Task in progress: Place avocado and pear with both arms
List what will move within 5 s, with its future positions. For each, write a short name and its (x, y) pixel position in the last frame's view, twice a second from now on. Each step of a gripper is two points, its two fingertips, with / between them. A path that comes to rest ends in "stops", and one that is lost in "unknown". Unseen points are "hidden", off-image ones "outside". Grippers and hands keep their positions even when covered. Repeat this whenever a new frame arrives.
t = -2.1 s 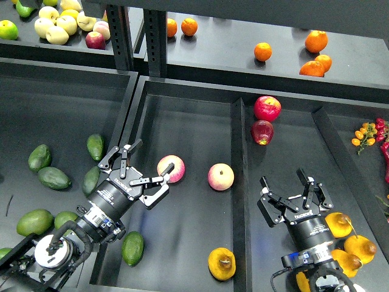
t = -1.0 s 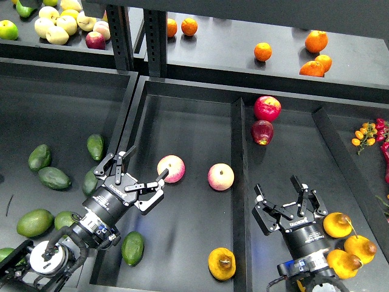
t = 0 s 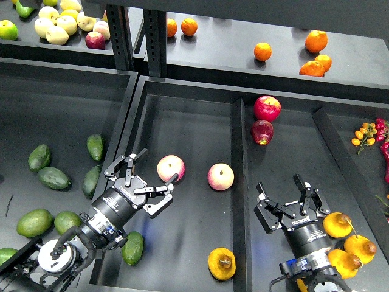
robot's left gripper: (151, 157)/(178, 180) (154, 159)/(180, 184) (174, 160)/(196, 191) (202, 184)/(193, 220) (176, 167)/(150, 187) (172, 208)/(139, 208) (161, 228)/(129, 221) (153, 232)/(121, 226) (149, 232)/(117, 226) (145, 242)/(114, 235) (145, 244)/(117, 238)
robot's right gripper: (292, 180)/(259, 187) (292, 182)/(259, 189) (291, 180)/(258, 187) (310, 166)/(276, 171) (322, 151)/(287, 155) (315, 133)/(281, 139) (310, 130)/(276, 137) (311, 132)/(277, 139) stops

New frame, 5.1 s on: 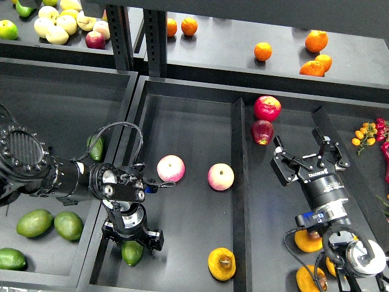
green avocado: (132, 248) (137, 232) (143, 207) (128, 187) (81, 174) (73, 184) (76, 189) (78, 191) (77, 191) (79, 195) (80, 199)
robot's left gripper: (146, 244)/(118, 239) (140, 247)/(132, 245) (158, 231)/(150, 231) (117, 163)/(109, 165) (75, 164)/(66, 167) (69, 180)/(59, 184) (76, 183)/(63, 188) (82, 181)/(61, 189) (85, 179)/(55, 189) (90, 132)/(61, 147) (122, 99)/(113, 130)
robot's right gripper: (311, 135)/(277, 141) (311, 135)/(277, 141) (312, 133)/(277, 140) (318, 129)/(282, 135) (330, 114)/(293, 119) (330, 114)/(293, 119) (330, 116)/(294, 121) (330, 116)/(293, 121) (330, 116)/(293, 122) (327, 118)/(290, 124) (318, 133)/(283, 139)

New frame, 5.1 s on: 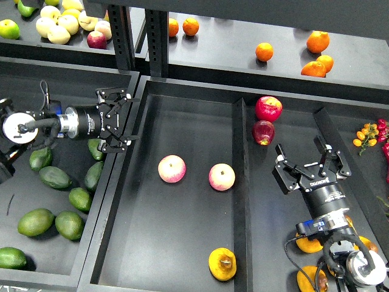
robot's left gripper: (131, 103)/(127, 136) (131, 132)/(146, 163) (126, 152)/(151, 174) (127, 151)/(154, 173) (135, 151)/(161, 175) (138, 154)/(163, 178) stops
robot's right gripper: (315, 139)/(281, 145) (309, 163)/(276, 175) (315, 178)/(288, 203) (291, 189)/(283, 224) (265, 196)/(267, 230) (244, 208)/(251, 241) (236, 224)/(245, 257) (226, 234)/(236, 266) (224, 246)/(234, 274) (226, 244)/(233, 269) (226, 246)/(230, 266)

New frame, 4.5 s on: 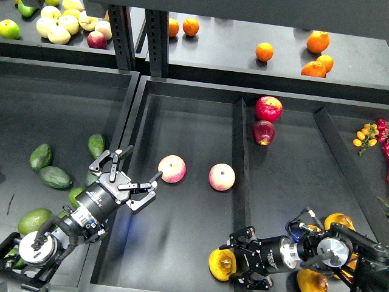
yellow pear: (222, 264) (221, 263) (220, 264) (216, 248) (257, 235) (292, 234) (284, 252) (280, 261) stops
robot's right gripper: (226, 245)/(233, 268) (226, 247)/(230, 267) (224, 258)/(226, 267) (219, 242)/(219, 250) (262, 192)/(261, 200) (301, 230)/(299, 239) (284, 246)/(283, 256) (286, 252)/(285, 265) (287, 249)/(285, 270) (297, 230)/(293, 264) (340, 185)/(331, 218)

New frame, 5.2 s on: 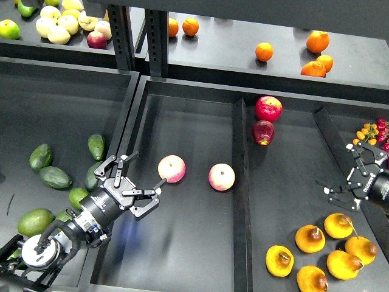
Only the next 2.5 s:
robot's left gripper: (142, 160)/(166, 185) (144, 155)/(168, 180) (142, 148)/(166, 172) (128, 157)/(153, 174) (140, 137)/(166, 157) (144, 138)/(171, 159)
robot's right gripper: (344, 156)/(328, 188) (301, 129)/(273, 153) (283, 164)/(253, 177) (272, 181)/(243, 194) (271, 169)/(240, 182) (267, 163)/(235, 177)

